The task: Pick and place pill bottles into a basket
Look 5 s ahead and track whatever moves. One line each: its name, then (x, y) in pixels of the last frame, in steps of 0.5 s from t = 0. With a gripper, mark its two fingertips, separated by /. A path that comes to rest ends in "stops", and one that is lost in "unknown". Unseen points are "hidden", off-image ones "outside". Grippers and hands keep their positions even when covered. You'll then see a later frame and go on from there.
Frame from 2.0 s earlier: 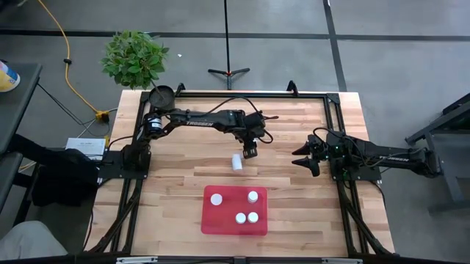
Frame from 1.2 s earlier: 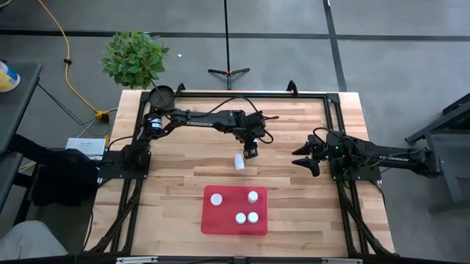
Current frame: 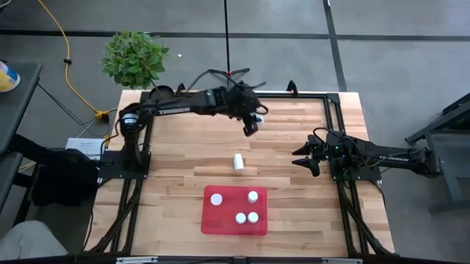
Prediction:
white pill bottle: (256, 118) (251, 99) (246, 100) (233, 122) (218, 156) (205, 187) hidden hidden hidden hidden hidden
robot's left gripper: (258, 112)/(261, 120) (250, 92)/(254, 101) (244, 91)/(245, 100) (231, 107)/(226, 116) (220, 149)/(213, 157) (208, 179)/(203, 189) (210, 189)/(208, 202) (219, 196)/(217, 208) (227, 205)/(226, 217) (231, 209)/(232, 221) (229, 209)/(231, 220)

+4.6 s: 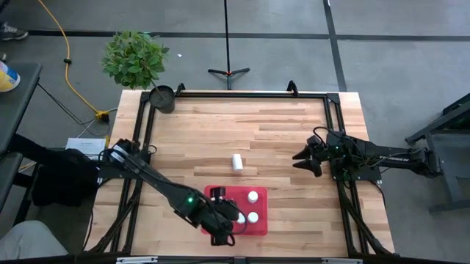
robot's left gripper: (232, 210)/(232, 222) (229, 209)/(230, 220) (224, 209)/(227, 219) (224, 209)/(227, 219) (225, 208)/(228, 218) (225, 209)/(230, 220) (224, 208)/(230, 222) (233, 202)/(239, 213) (256, 171)/(264, 174) (238, 161)/(248, 165) (213, 149)/(226, 151)

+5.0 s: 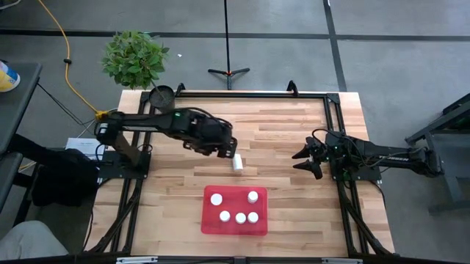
robot's left gripper: (213, 149)/(226, 151) (230, 149)/(242, 152) (230, 149)/(241, 153) (232, 151)/(249, 158) (231, 151)/(248, 156) (224, 156)/(242, 159) (230, 158)/(248, 159) (232, 165)/(249, 166) stops

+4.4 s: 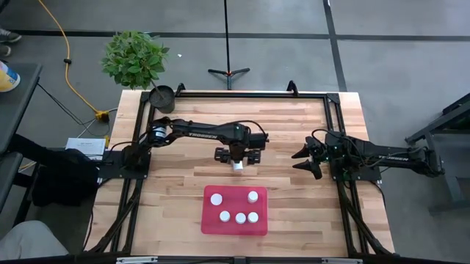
robot's left gripper: (229, 163)/(247, 164) (229, 165)/(247, 166) (230, 165)/(247, 166) (228, 165)/(245, 167) (229, 165)/(246, 167) (230, 165)/(247, 167) (230, 166)/(247, 168) (230, 170)/(242, 171) (233, 168)/(243, 170) (237, 163)/(246, 167) (248, 151)/(256, 156)

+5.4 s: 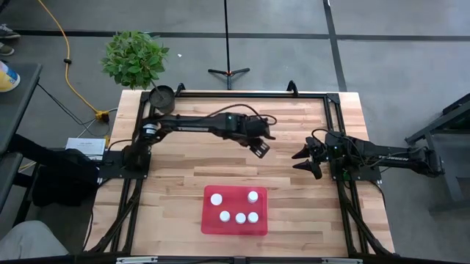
robot's left gripper: (250, 138)/(258, 145) (263, 129)/(270, 137) (261, 136)/(267, 143) (253, 147)/(253, 152) (250, 150)/(250, 160) (249, 148)/(249, 159) stops
robot's right gripper: (293, 167)/(292, 158) (293, 167)/(292, 159) (292, 166)/(291, 159) (290, 156)/(288, 150) (286, 144)/(286, 135) (271, 145)/(271, 135) (259, 151)/(257, 141) (250, 152)/(249, 141) (249, 150)/(248, 138) (246, 150)/(245, 139) (245, 150)/(244, 138)

